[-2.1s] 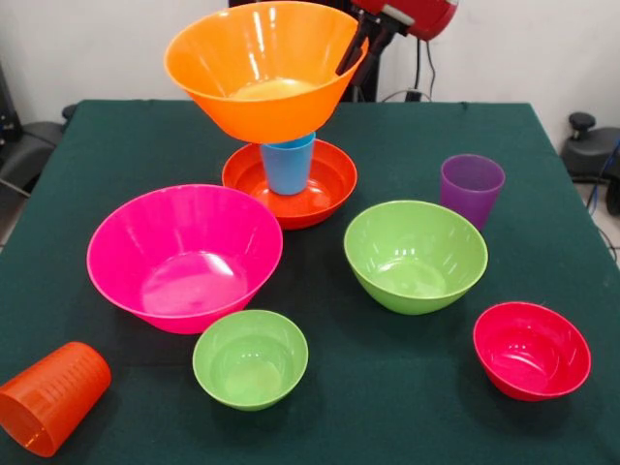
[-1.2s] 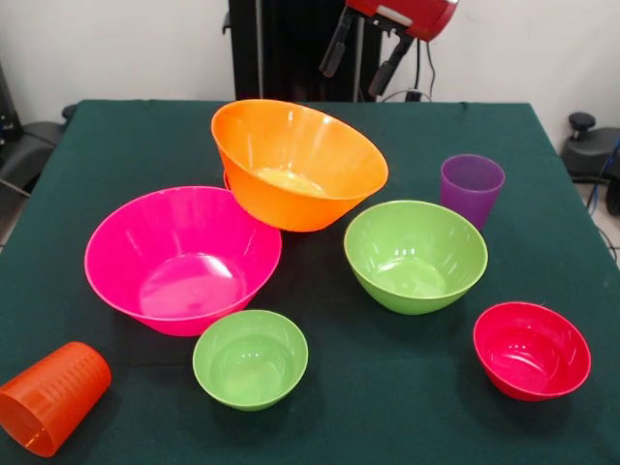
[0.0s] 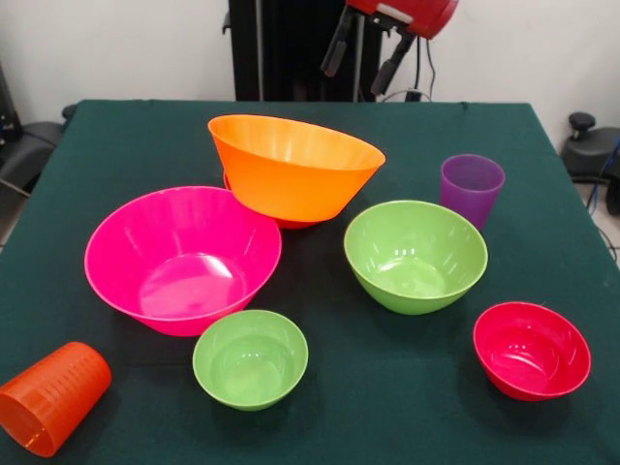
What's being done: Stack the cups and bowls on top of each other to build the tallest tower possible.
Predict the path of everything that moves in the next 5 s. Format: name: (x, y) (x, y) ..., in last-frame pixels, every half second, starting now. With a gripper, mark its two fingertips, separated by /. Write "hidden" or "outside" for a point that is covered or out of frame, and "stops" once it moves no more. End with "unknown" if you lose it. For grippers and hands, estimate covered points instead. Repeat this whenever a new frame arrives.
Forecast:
gripper: (373, 91)/(336, 76) (334, 94)/(295, 79) (348, 113)/(308, 101) (293, 100)/(254, 88) (209, 92)/(171, 81) (273, 115)/(238, 107) (319, 148)/(287, 142) (276, 147)/(243, 141) (234, 125)/(196, 117) (229, 101)/(189, 92) (273, 109)/(235, 102)

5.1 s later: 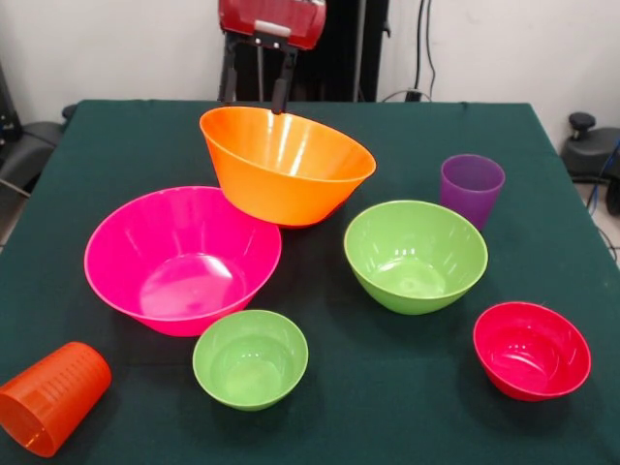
large orange bowl: (286, 165) (286, 165) (286, 165) (285, 165) (285, 165) (285, 165) (285, 165) (282, 164) (276, 162) (269, 162) (259, 161)
large pink bowl: (183, 260) (183, 260) (183, 260) (183, 260) (183, 260) (183, 260) (183, 260) (184, 259) (188, 255) (194, 251) (193, 249)
gripper: (278, 112)/(240, 105) (288, 134)/(253, 128) (264, 135)/(230, 129) (236, 124)/(198, 116) (227, 110)/(187, 101) (245, 112)/(206, 104) (256, 121)/(220, 115) (242, 127)/(207, 121) (234, 131)/(200, 125) (230, 135)/(197, 130) (222, 137)/(190, 131)

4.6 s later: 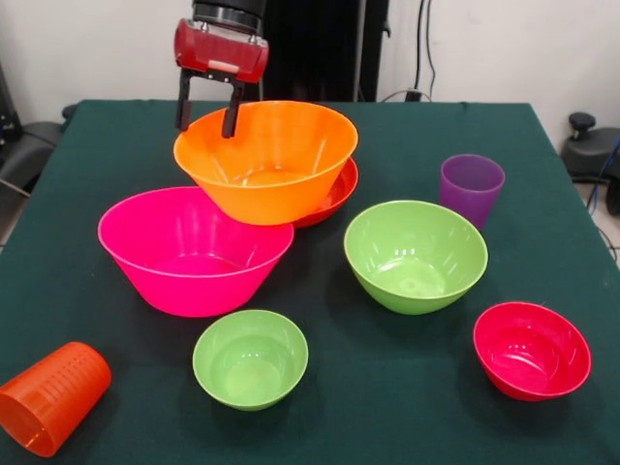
large orange bowl: (266, 162) (258, 161) (270, 163) (281, 167) (281, 167) (280, 165) (278, 164) (280, 161) (287, 170) (300, 177) (299, 171)
large pink bowl: (195, 251) (193, 249) (204, 256) (191, 264) (191, 264) (193, 262) (196, 260) (197, 252) (195, 242) (192, 241) (170, 259)
gripper: (229, 135)/(196, 130) (222, 137)/(190, 131) (227, 136)/(194, 129) (238, 126)/(202, 117) (251, 128)/(215, 120) (238, 138)/(204, 130) (236, 139)/(202, 132) (232, 153)/(199, 145) (243, 170)/(211, 161) (258, 167)/(227, 158) (272, 137)/(239, 130)

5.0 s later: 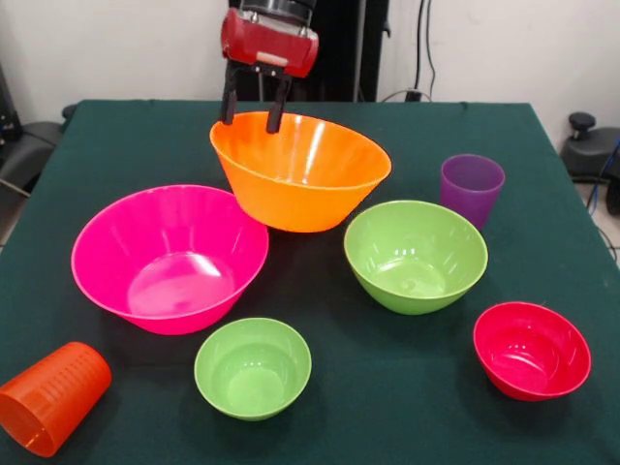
large orange bowl: (299, 171) (299, 171) (300, 171) (299, 171) (300, 171) (289, 170) (263, 169) (248, 172) (244, 175) stops
gripper: (272, 136)/(239, 129) (302, 96)/(268, 90) (319, 90)/(282, 84) (303, 117)/(264, 108) (272, 142)/(234, 129) (205, 147)/(168, 132) (175, 142)/(140, 127) (169, 145)/(134, 130) (165, 144)/(130, 128) (168, 139)/(131, 125) (219, 40)/(186, 31)

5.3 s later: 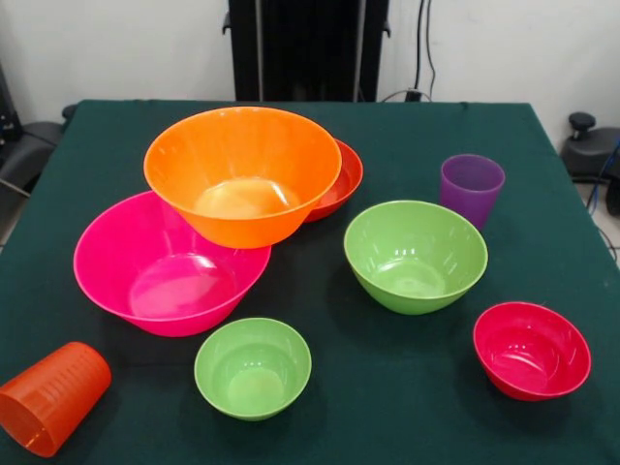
purple cup: (470, 193) (470, 193) (470, 193) (470, 193) (470, 193) (470, 193) (469, 192) (466, 191) (463, 191) (470, 191) (482, 196)
gripper: outside outside (470, 24)/(422, 25) (593, 65)/(548, 66) (579, 120)/(540, 119) (505, 158)/(473, 153) (467, 172)/(436, 167) (443, 179)/(413, 172) (445, 189)/(417, 184) (456, 203)/(435, 199) (453, 206)/(453, 206)

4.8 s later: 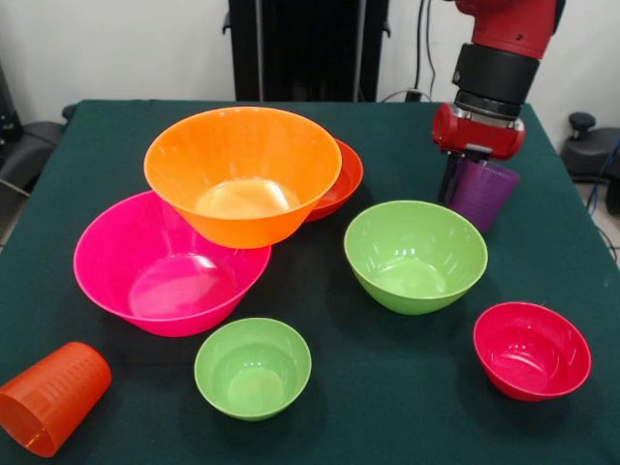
large orange bowl: (243, 175) (243, 175) (243, 175) (243, 175) (243, 175) (243, 175) (243, 175) (243, 175) (243, 175) (243, 175) (261, 173)
purple cup: (481, 196) (483, 196) (464, 147) (452, 75) (471, 40) (454, 26) (404, 33) (378, 47) (331, 64) (299, 80) (309, 110)
gripper: (455, 204)/(455, 204) (455, 208)/(455, 208) (434, 159)/(434, 159) (413, 89)/(413, 89) (444, 48)/(444, 48) (421, 36)/(421, 36) (369, 45)/(369, 45) (346, 58)/(346, 58) (302, 77)/(302, 77) (263, 93)/(263, 93) (280, 121)/(280, 121)

